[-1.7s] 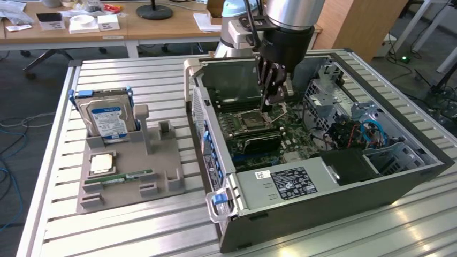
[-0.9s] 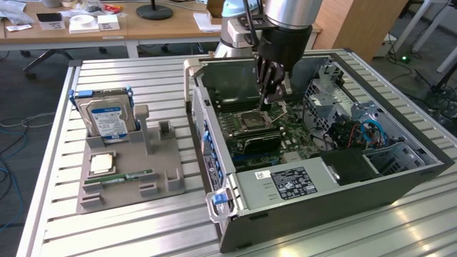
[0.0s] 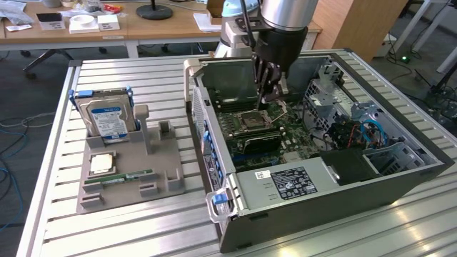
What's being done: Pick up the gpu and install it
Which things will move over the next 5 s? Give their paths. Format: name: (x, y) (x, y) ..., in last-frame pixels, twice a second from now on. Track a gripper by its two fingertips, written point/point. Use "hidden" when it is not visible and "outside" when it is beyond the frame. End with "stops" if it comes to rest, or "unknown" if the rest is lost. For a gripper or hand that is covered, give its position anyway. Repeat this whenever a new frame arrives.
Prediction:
gripper: (259, 108)/(259, 108) (258, 111)/(258, 111) (257, 114)/(257, 114) (257, 116)/(257, 116) (256, 118)/(256, 118) (256, 120)/(256, 120) (256, 120)/(256, 121) (255, 122)/(255, 123) (254, 125)/(255, 125) stops

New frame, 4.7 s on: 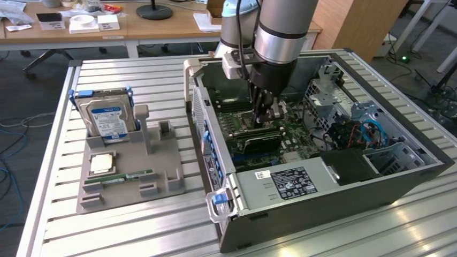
gripper: (254, 125)/(255, 125) (254, 127)/(254, 127) (254, 128)/(254, 128) (254, 129)/(254, 129) (253, 130)/(254, 131) (253, 131)/(253, 131) stops

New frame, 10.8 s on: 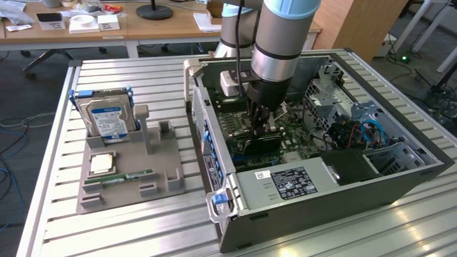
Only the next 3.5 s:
gripper: (252, 136)/(252, 136) (252, 136)/(252, 136) (252, 135)/(252, 135) (253, 132)/(253, 132) (254, 128)/(254, 128) (255, 123)/(256, 123) (257, 119)/(257, 119) (258, 114)/(258, 114)

